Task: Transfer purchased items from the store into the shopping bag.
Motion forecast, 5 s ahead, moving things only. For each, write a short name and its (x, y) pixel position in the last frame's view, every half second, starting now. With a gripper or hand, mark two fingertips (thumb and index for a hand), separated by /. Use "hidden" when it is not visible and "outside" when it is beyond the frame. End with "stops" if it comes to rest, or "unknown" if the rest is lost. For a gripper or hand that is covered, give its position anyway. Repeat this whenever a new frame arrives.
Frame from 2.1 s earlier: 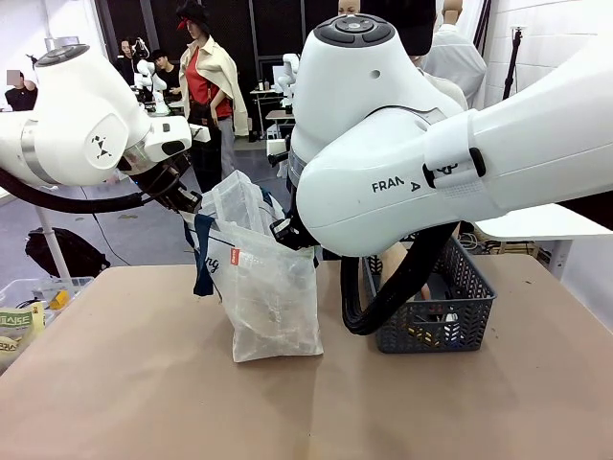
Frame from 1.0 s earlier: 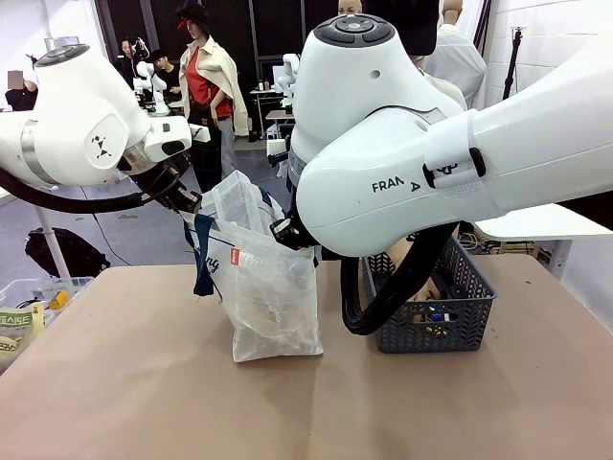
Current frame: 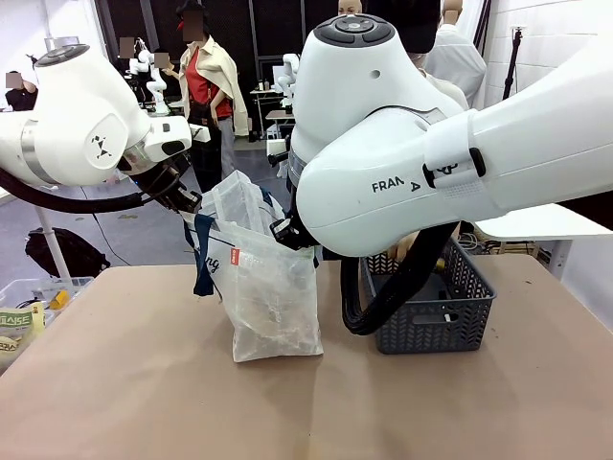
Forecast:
yellow utility knife: (431, 259) (316, 190) (252, 184) (261, 248) (272, 332) stops
small white item with blue cap: hidden hidden (263, 186) (268, 248) (283, 337) stops
small black and white item: (446, 306) (446, 306) (446, 306) (446, 306) (446, 306) (446, 306) (441, 292) (413, 240) hidden (260, 215) (271, 315)
hand on the left: (420, 253)/(400, 261) (327, 195)/(314, 203) (270, 184)/(254, 199) (268, 214)/(254, 228) (293, 201)/(272, 217) (409, 264)/(386, 280) (458, 285)/(436, 300) (419, 244)/(406, 256) (288, 165)/(276, 174) (265, 207)/(248, 224) (268, 175)/(249, 198)

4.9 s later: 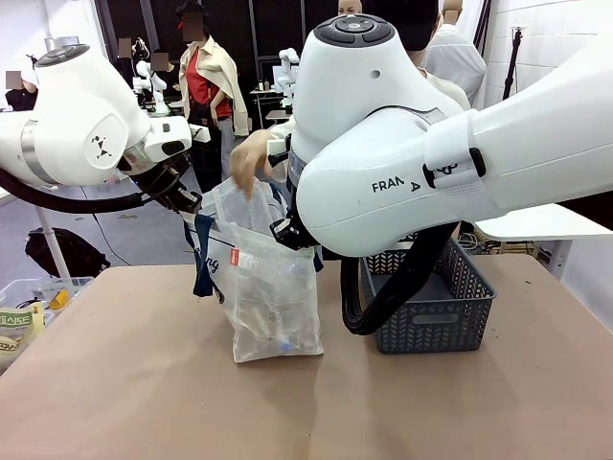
translucent white shopping bag with blue handles: (261, 272) (261, 276) (259, 281) (260, 282) (262, 284) (263, 286) stops
dark gray perforated plastic basket: (428, 293) (428, 293) (428, 293) (415, 261) (429, 226) (442, 190) (473, 178) (510, 180) (524, 182) (537, 183) (539, 183)
small white item with blue cap: (283, 337) (284, 342) (283, 343) (283, 345) hidden hidden hidden hidden hidden (265, 361) (265, 361)
small black and white item: (271, 314) (273, 319) (272, 323) (272, 325) hidden hidden hidden hidden hidden (250, 338) (250, 338)
hand on the left: (268, 175)/(249, 198) outside (364, 258)/(356, 277) (362, 230)/(352, 246) outside outside outside (483, 188)/(495, 196) (496, 180)/(515, 189) (509, 172)/(536, 182) (485, 166)/(499, 186)
robot's left gripper: (195, 222)/(194, 222) (203, 225)/(203, 224) (228, 229)/(225, 229) (250, 227)/(234, 229) (261, 221)/(241, 229) (265, 222)/(247, 233) (266, 222)/(249, 234) (269, 224)/(252, 234) (275, 226)/(260, 237) stops
robot's right gripper: (305, 254)/(304, 254) (299, 260)/(298, 261) (286, 262)/(285, 263) (281, 264)/(280, 265) (266, 270)/(265, 270) (257, 272)/(257, 273) (249, 276)/(248, 277) (243, 278)/(243, 278) (238, 278)/(237, 278) (229, 283)/(228, 283) (226, 285)/(225, 285)

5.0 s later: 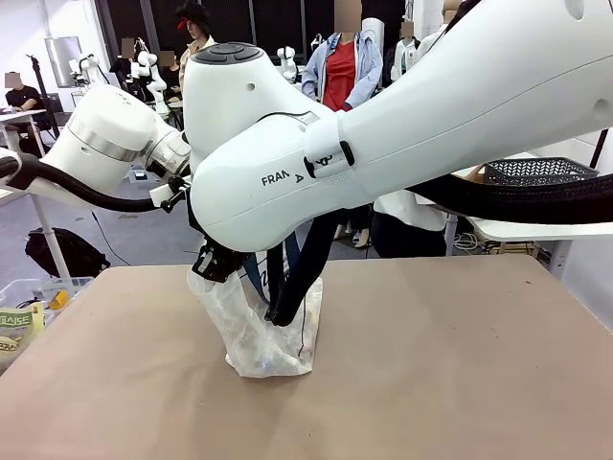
dark gray perforated plastic basket: hidden hidden hidden hidden hidden hidden hidden (507, 148) (511, 159) (513, 167) (512, 168)
hand on the left: (485, 166)/(499, 186) (486, 165)/(496, 185) (486, 166)/(496, 186) outside outside outside outside (506, 201)/(518, 205) (514, 198)/(524, 199) (513, 199)/(524, 202) (513, 201)/(525, 208)
hand on the right: outside outside outside outside outside outside outside outside (491, 152)/(504, 151) (486, 160)/(498, 159) (478, 172)/(488, 170)
robot's left gripper: (276, 225)/(265, 237) (274, 223)/(265, 238) (274, 219)/(267, 236) (277, 221)/(268, 232) (277, 231)/(274, 233) stops
robot's right gripper: (226, 285)/(225, 285) (226, 284)/(225, 285) (226, 284)/(225, 285) (225, 285)/(224, 285) (225, 285)/(225, 285) (225, 285)/(225, 285) (228, 280)/(221, 286) (239, 244)/(211, 267) (280, 183)/(236, 209) (454, 137)/(404, 154) (593, 161)/(534, 174)

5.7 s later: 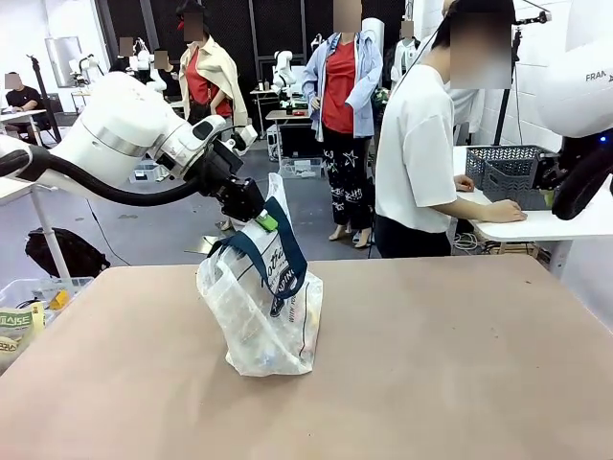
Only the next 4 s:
translucent white shopping bag with blue handles: (263, 290) (225, 268) (188, 246) (145, 245) (100, 258) (104, 260) (102, 256) stops
small white item with blue cap: (265, 359) hidden hidden hidden hidden (114, 317) stops
robot's left gripper: (276, 229)/(276, 230) (267, 219)/(267, 219) (211, 182)/(210, 182) (129, 169)/(128, 169) (97, 188)/(96, 188) (103, 193)/(95, 193) (118, 161)/(91, 162) (192, 147)/(154, 149) (254, 231)/(221, 224)

